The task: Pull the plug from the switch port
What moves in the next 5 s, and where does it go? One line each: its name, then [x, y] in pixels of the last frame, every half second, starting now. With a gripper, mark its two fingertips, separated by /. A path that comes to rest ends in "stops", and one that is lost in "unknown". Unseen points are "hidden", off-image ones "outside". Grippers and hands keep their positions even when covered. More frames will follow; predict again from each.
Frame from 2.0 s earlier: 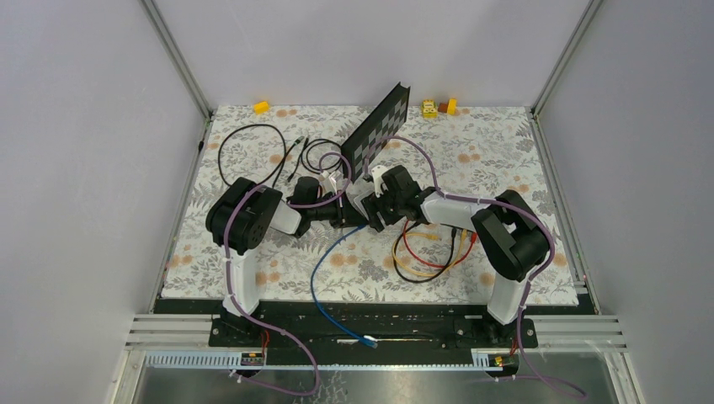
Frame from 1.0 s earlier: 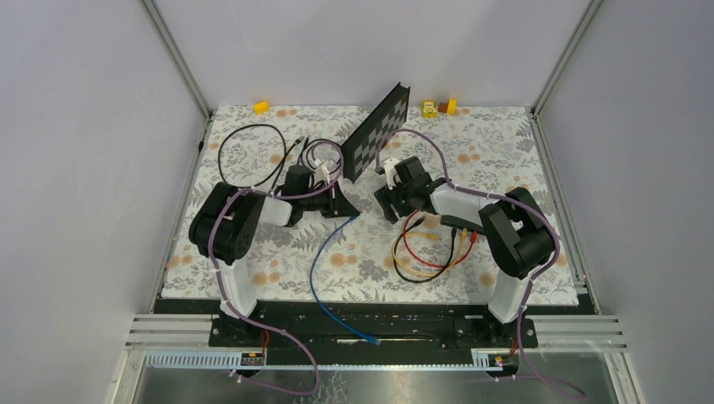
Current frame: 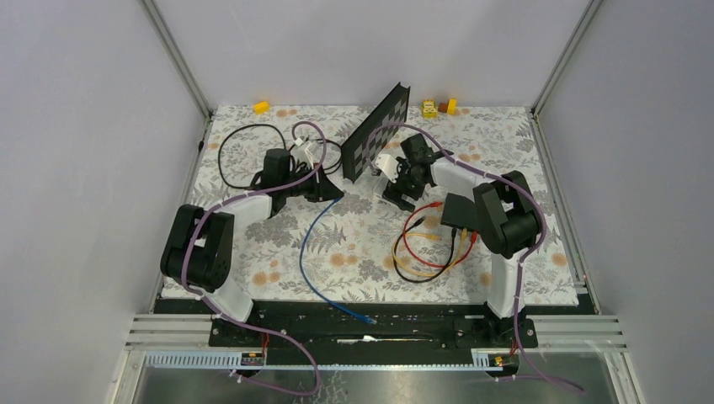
blue ethernet cable: [328, 263] [325, 257] [319, 246] [306, 228] [276, 192] [267, 176] [269, 175] [273, 177] stops
robot's left gripper: [342, 193]/[343, 193] [337, 190]/[338, 190] [326, 175]/[327, 175] [298, 162]/[299, 162] [229, 133]/[230, 132] [209, 130]/[210, 129] [209, 133]/[211, 128] [211, 149]/[223, 134] [214, 162]/[237, 153] [244, 182]/[269, 188] [268, 193]/[290, 205]
robot's right gripper: [402, 209]/[410, 185] [407, 203]/[416, 179] [405, 208]/[419, 187] [403, 197]/[421, 178] [406, 192]/[424, 172] [408, 197]/[426, 177] [410, 197]/[429, 177] [413, 202]/[433, 182] [427, 201]/[449, 183] [477, 210]/[503, 196] [482, 198]/[505, 193]

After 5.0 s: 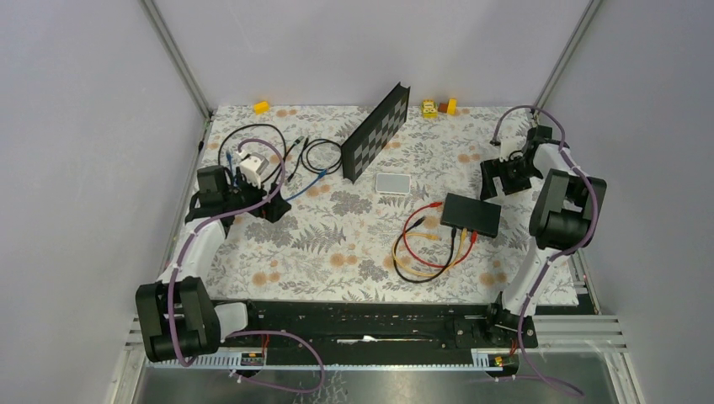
black network switch: [470, 215] [469, 218] [458, 231] [453, 235] [450, 236] [444, 237] [438, 239] stops
black ethernet cable: [424, 251] [420, 249] [398, 236] [390, 230] [386, 227] [382, 222] [378, 217] stops
red ethernet cable: [438, 237] [435, 237] [416, 231] [409, 229] [405, 227] [402, 225] [399, 223] stops
yellow ethernet cable: [430, 253] [425, 253] [404, 239] [397, 233] [393, 229] [388, 226] [384, 223] stops
robot's left gripper: [268, 194]/[291, 205] [270, 197]/[292, 208] [268, 195]/[291, 207] [267, 195]/[290, 207] [268, 192]/[292, 205] [288, 195]/[308, 212] [335, 204]/[348, 227] [390, 211]/[402, 226] [411, 223]/[420, 228] [406, 222]/[416, 227] [387, 213]/[399, 220]
robot's right gripper: [481, 198]/[504, 193] [474, 214]/[493, 210] [467, 242]/[486, 236] [461, 249]/[480, 238] [457, 265]/[472, 249] [446, 271]/[459, 251] [440, 234]/[462, 218] [433, 215]/[456, 206] [434, 212]/[457, 206] [439, 211]/[463, 206] [440, 213]/[463, 208]

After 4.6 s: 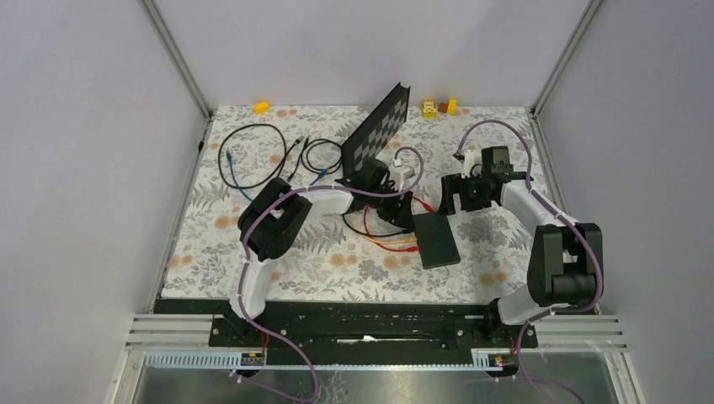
robot's left gripper: [404, 221]/[414, 226] [385, 213]/[400, 220] [398, 220]/[411, 225] [404, 222]/[415, 226] [405, 229]/[413, 230] [408, 232]/[414, 233] stops
robot's right gripper: [440, 211]/[463, 206] [440, 214]/[463, 209] [440, 222]/[462, 218] [437, 229]/[455, 226] [435, 232]/[452, 229] [434, 232]/[451, 230] [435, 232]/[451, 230] [435, 232]/[450, 230] [435, 232]/[449, 230] [436, 233]/[454, 230] [444, 247]/[461, 240]

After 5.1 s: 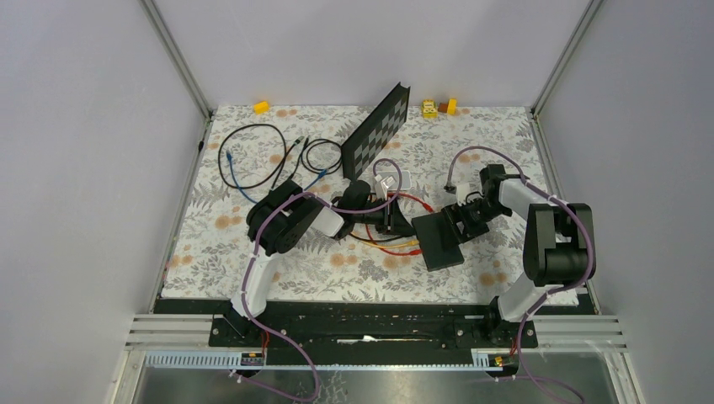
robot's right gripper: [444, 248]/[460, 241] [440, 249]/[454, 242] [440, 250]/[454, 242] [440, 250]/[454, 242] [440, 249]/[454, 241] [440, 238]/[460, 228] [425, 231]/[448, 217] [418, 231]/[441, 215] stops

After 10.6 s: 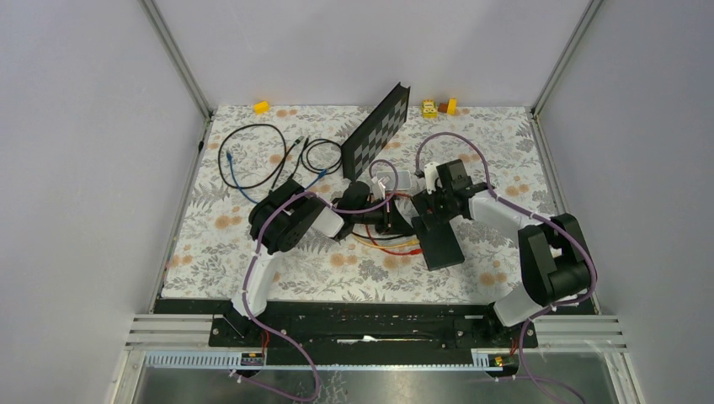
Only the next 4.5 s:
robot's left gripper: [413, 230]/[413, 230] [411, 231]/[412, 230] [411, 231]/[412, 230] [411, 231]/[411, 231] [410, 232]/[410, 232] [407, 232]/[408, 232] [403, 222]/[405, 223] [380, 215]/[390, 228] [313, 196]/[328, 209] [304, 199]/[319, 211]
robot's right gripper: [424, 224]/[446, 210] [424, 236]/[446, 221] [415, 235]/[437, 218] [416, 234]/[438, 217] [415, 233]/[437, 216] [420, 230]/[441, 214] [420, 227]/[441, 210] [415, 231]/[432, 212] [400, 249]/[406, 228] [407, 253]/[411, 237]

